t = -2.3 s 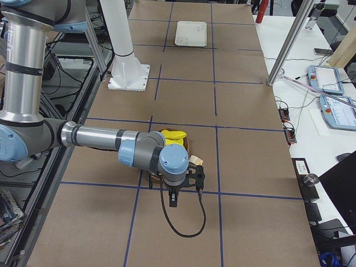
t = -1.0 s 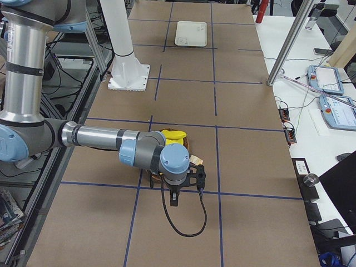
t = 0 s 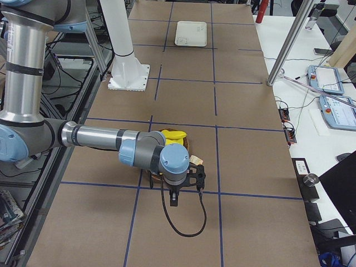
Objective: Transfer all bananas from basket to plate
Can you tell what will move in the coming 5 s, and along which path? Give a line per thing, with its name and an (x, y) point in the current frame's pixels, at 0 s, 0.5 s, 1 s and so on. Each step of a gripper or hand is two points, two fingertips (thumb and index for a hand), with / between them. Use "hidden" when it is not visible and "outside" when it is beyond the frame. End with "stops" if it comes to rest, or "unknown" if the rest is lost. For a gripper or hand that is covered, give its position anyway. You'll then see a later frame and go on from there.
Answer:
robot's right gripper: (175, 179)/(174, 200) (176, 177)/(176, 198) (179, 169)/(180, 190) (180, 159)/(181, 180) (179, 144)/(180, 163) (174, 141)/(175, 159) (175, 141)/(174, 159) (176, 142)/(175, 159) (177, 141)/(175, 158) (171, 149)/(169, 165) (167, 150)/(167, 165)

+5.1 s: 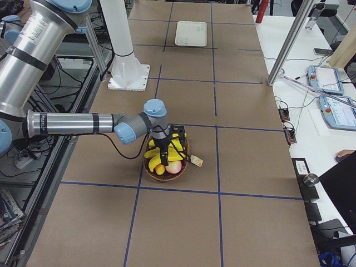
curved yellow banana: (165, 160) (165, 160) (166, 160) (166, 161) (168, 159) (173, 144) (178, 125) (183, 97) (187, 70) (183, 62) (180, 55)
robot's left gripper: outside/(195, 1) outside/(195, 0) outside/(195, 1) outside/(195, 1) outside/(195, 1) outside/(195, 1) outside/(195, 1) outside/(198, 1) (206, 8)/(205, 10) (207, 24)/(207, 24) (203, 35)/(206, 33)
robot's right gripper: (166, 150)/(167, 165) (164, 149)/(165, 164) (161, 152)/(162, 165) (161, 157)/(161, 164) (162, 156)/(162, 163) (164, 145)/(164, 152) (171, 120)/(171, 127) (187, 85)/(188, 92) (181, 65)/(181, 71) (175, 56)/(175, 62) (172, 50)/(172, 56)

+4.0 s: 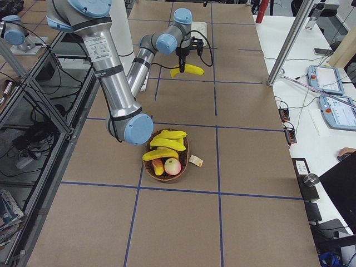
curved yellow banana: (187, 70) (184, 63) (180, 56) (177, 50) (177, 48) (176, 46) (176, 46) (176, 46) (176, 46) (177, 46) (184, 45)
robot's left gripper: (206, 7)/(205, 9) (207, 23)/(207, 23) (204, 34)/(206, 32) (192, 44)/(196, 40) (180, 51)/(183, 46) (177, 54)/(180, 49) (178, 54)/(180, 50) (178, 53)/(180, 49) (178, 53)/(180, 50) (178, 52)/(179, 50) (182, 52)/(183, 50)
robot's right gripper: (181, 66)/(181, 72) (176, 56)/(175, 62) (172, 50)/(172, 56) (171, 47)/(171, 53) (170, 46)/(170, 52) (170, 44)/(170, 50) (170, 44)/(170, 50) (170, 44)/(170, 50) (169, 44)/(169, 50) (169, 40)/(169, 51) (167, 36)/(167, 50)

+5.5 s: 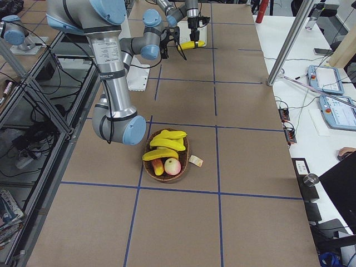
curved yellow banana: (191, 45) (192, 35) (193, 26) (192, 24) (192, 26) stops
robot's left gripper: (195, 49)/(197, 49) (200, 39)/(201, 40) (196, 28)/(197, 30) (195, 26)/(195, 28) (195, 25)/(196, 27) (196, 22)/(197, 26) (198, 15)/(199, 17) (201, 15)/(203, 17) stops
robot's right gripper: (168, 43)/(167, 57) (176, 58)/(175, 71) (179, 63)/(178, 76) (179, 63)/(178, 76) (179, 63)/(178, 76) (180, 65)/(178, 79) (177, 84)/(176, 96) (173, 99)/(173, 112) (171, 111)/(171, 125) (168, 120)/(168, 132) (166, 125)/(167, 135)

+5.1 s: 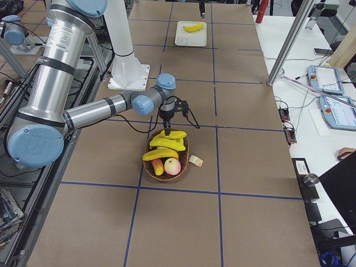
yellow banana: (170, 135) (170, 135) (170, 135) (170, 134) (169, 134) (169, 133) (171, 126) (176, 109) (179, 92) (181, 75) (183, 59)
robot's left gripper: (202, 17)/(203, 19) (202, 17)/(203, 19) (202, 17)/(203, 19) (202, 17)/(203, 19) (202, 17)/(203, 19) (202, 17)/(203, 19) (202, 17)/(203, 19) (202, 18)/(203, 20) (204, 26)/(205, 27) (201, 33)/(205, 31) (195, 41)/(199, 37)
robot's right gripper: (166, 126)/(167, 135) (166, 129)/(167, 138) (166, 130)/(167, 138) (166, 131)/(167, 139) (166, 132)/(166, 140) (165, 133)/(166, 139) (164, 127)/(165, 132) (168, 109)/(168, 116) (180, 81)/(181, 87) (180, 62)/(180, 67) (178, 52)/(178, 57)

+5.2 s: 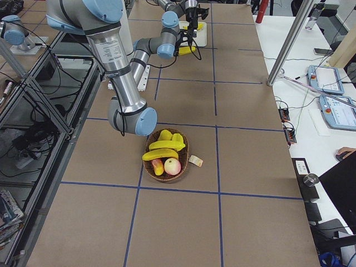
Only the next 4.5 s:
yellow banana: (184, 51) (182, 49) (181, 48) (181, 48) (181, 46) (184, 41) (187, 35) (188, 31) (189, 30) (192, 31)
human hand: (342, 156)/(337, 154) (343, 157)/(337, 155) (344, 157)/(338, 155) (345, 156)/(339, 154) (347, 155)/(342, 152) (350, 154)/(345, 152) (353, 154)/(349, 152) outside outside outside
robot's left gripper: (191, 43)/(195, 39) (185, 48)/(188, 44) (182, 51)/(185, 47) (182, 51)/(183, 50) (183, 51)/(184, 49) (191, 50)/(192, 50) (191, 39)/(192, 40) (189, 31)/(190, 33) (191, 29)/(192, 31) (194, 30)/(196, 32)
robot's right gripper: (177, 50)/(177, 56) (176, 48)/(176, 53) (175, 47)/(175, 53) (175, 46)/(175, 52) (174, 39)/(174, 53) (175, 42)/(174, 56) (178, 51)/(177, 64) stops

